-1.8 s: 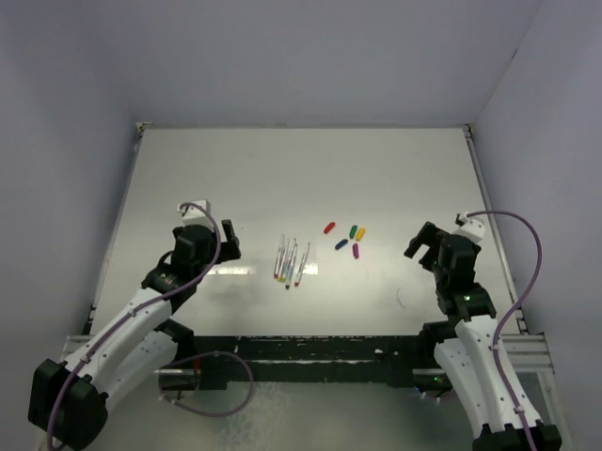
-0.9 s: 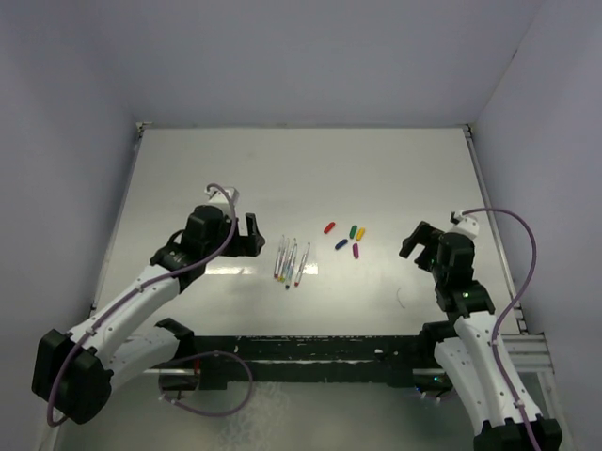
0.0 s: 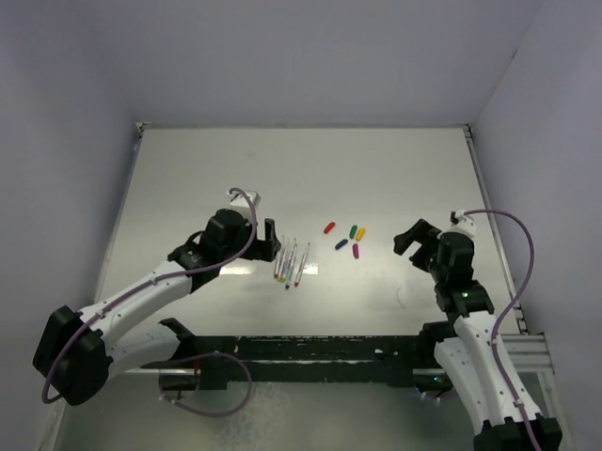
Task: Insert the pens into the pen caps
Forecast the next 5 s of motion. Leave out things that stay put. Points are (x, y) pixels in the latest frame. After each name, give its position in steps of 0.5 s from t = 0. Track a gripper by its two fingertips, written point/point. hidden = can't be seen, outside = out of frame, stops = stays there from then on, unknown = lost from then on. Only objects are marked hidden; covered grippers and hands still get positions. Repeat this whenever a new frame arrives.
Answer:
white pen with purple end: (279, 256) (279, 256) (279, 256) (279, 256) (279, 256) (279, 256) (277, 256) (275, 256) (273, 256) (272, 256) (267, 250)
robot's left gripper: (251, 239)/(280, 245) (268, 240)/(271, 241) (268, 244)/(275, 246) (268, 245)/(278, 247) (271, 248)/(281, 250) (272, 252)/(282, 254) (269, 253)/(279, 256) (267, 255)/(277, 258) (270, 257)/(273, 258) (271, 258)/(273, 258) (265, 257)/(267, 257)

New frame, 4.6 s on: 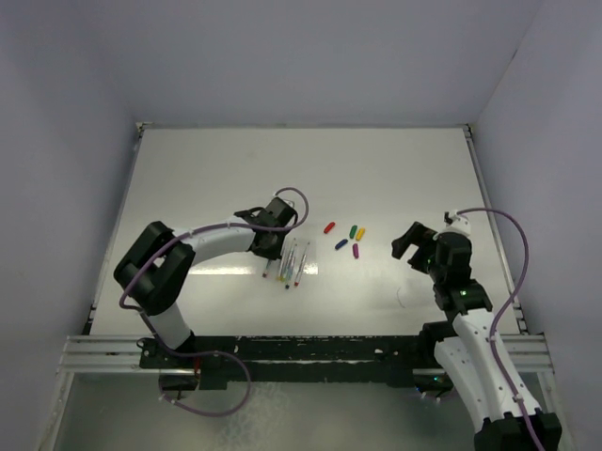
white pen with purple end: (272, 256) (265, 248) stops
robot's left gripper: (271, 257)/(273, 258) (266, 248)/(268, 249) stops
robot's right gripper: (394, 242)/(422, 253) (386, 246)/(414, 255) (376, 238)/(400, 248) (370, 238)/(392, 250) (369, 242)/(392, 250) (357, 218)/(388, 220) (361, 204)/(393, 208) (351, 222)/(380, 226) (362, 241)/(382, 242) (350, 244)/(371, 242) (349, 246)/(369, 244)

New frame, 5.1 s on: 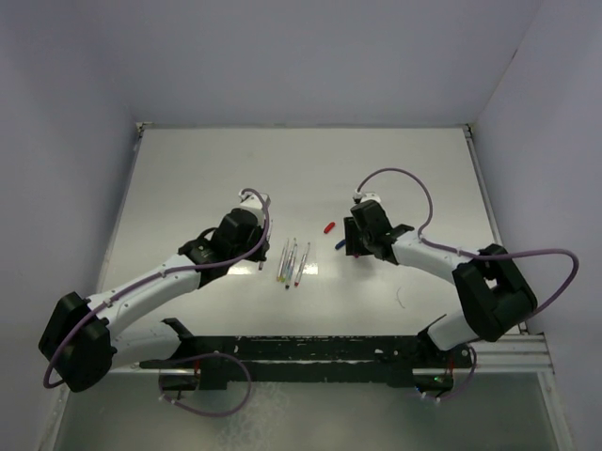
white pen with purple end: (266, 244) (266, 245) (266, 245) (266, 245) (267, 248) (280, 250) (310, 257) (327, 265) (328, 254) (330, 250) (331, 249)
purple pen cap: (356, 251) hidden (356, 251) (356, 251) (355, 249) (359, 239) (352, 226) (346, 211) (342, 211) stops
robot's left gripper: (266, 245)/(268, 245) (266, 245)/(268, 246) (266, 245)/(268, 246) (267, 245)/(268, 245) (265, 248)/(267, 248) (276, 250)/(278, 251) (310, 253)/(311, 254) (327, 263)/(328, 264) (329, 255)/(330, 256) (331, 251)/(332, 252) (331, 250)/(332, 251)
robot's right gripper: (349, 247)/(367, 245) (351, 252)/(365, 250) (349, 248)/(362, 246) (349, 248)/(358, 247) (354, 248)/(354, 248) (360, 233)/(360, 233) (352, 224)/(353, 224) (345, 206)/(345, 206) stops

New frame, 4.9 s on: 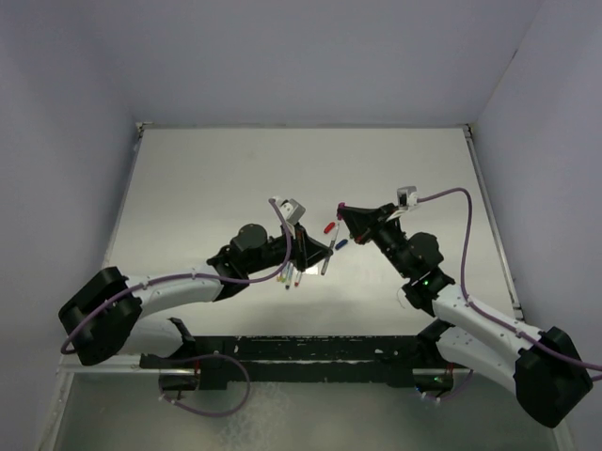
white pen with purple end: (331, 249) (331, 247) (331, 246) (331, 246) (331, 244) (332, 241) (331, 239) (329, 237) (327, 236) (322, 233) (294, 226)
purple pen cap: (340, 210) (340, 210) (340, 211) (340, 212) (339, 215) (337, 217) (335, 216) (334, 216) (331, 214) (327, 211) (294, 205)
robot's left gripper: (331, 249)/(332, 250) (331, 249)/(332, 250) (331, 248)/(332, 249) (331, 248)/(332, 249) (332, 246)/(333, 247) (332, 241)/(333, 242) (332, 237)/(333, 238) (330, 236)/(331, 237) (327, 233)/(328, 234) (323, 230)/(324, 231) (296, 227)/(297, 227)
robot's right gripper: (341, 207)/(341, 207) (341, 207)/(341, 207) (341, 208)/(341, 208) (341, 208)/(341, 208) (340, 211)/(340, 211) (337, 214)/(337, 213) (335, 214)/(335, 214) (334, 215)/(334, 215) (330, 215)/(330, 215) (325, 210)/(326, 210) (317, 193)/(348, 184)

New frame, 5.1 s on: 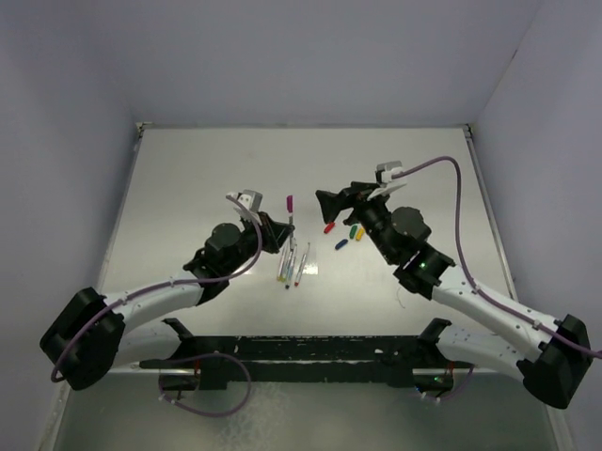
white pen with purple end: (291, 225) (256, 203) (258, 204) (262, 214) (270, 218) (280, 219) hidden hidden hidden (280, 219) (280, 219)
purple pen cap: (290, 204) (252, 182) (256, 184) (262, 195) (272, 201) (283, 202) stops
robot's left gripper: (291, 225)/(292, 225) (255, 204)/(257, 204) (259, 206)/(261, 205) (262, 213)/(263, 213) (258, 218)/(264, 217) (256, 207)/(264, 206) (280, 238)/(289, 241) (279, 251)/(288, 255) stops
robot's right gripper: (319, 190)/(350, 182) (330, 194)/(361, 194) (343, 202)/(378, 204) (346, 214)/(381, 216) (346, 216)/(380, 219) (348, 213)/(383, 215) (354, 213)/(389, 217) (368, 220)/(402, 228) (372, 221)/(405, 230) (371, 222)/(403, 231) (372, 226)/(403, 234)

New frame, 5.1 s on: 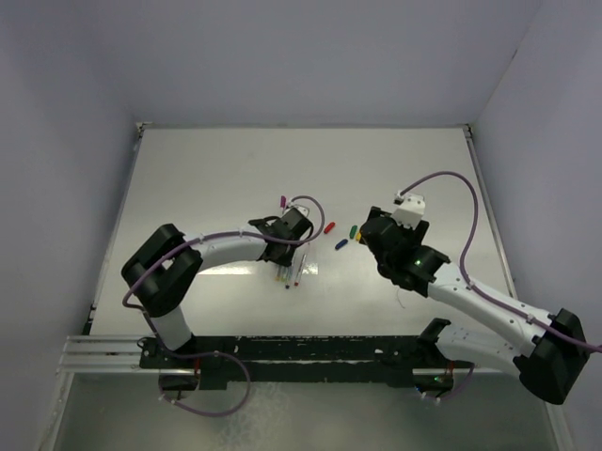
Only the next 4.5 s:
robot's left gripper: (276, 256)/(285, 259) (277, 257)/(284, 260) (281, 254)/(287, 256) (279, 256)/(285, 259) (277, 261)/(282, 263) (281, 263)/(281, 263) (276, 266)/(276, 266) (272, 260)/(272, 260) (279, 261)/(279, 261) (280, 261)/(280, 261)
robot's right gripper: (373, 226)/(404, 234) (374, 229)/(404, 237) (374, 228)/(403, 237) (373, 228)/(403, 237) (373, 227)/(402, 236) (374, 228)/(402, 236) (380, 232)/(396, 237) (378, 232)/(389, 235) (364, 224)/(370, 226) (360, 223)/(368, 225)

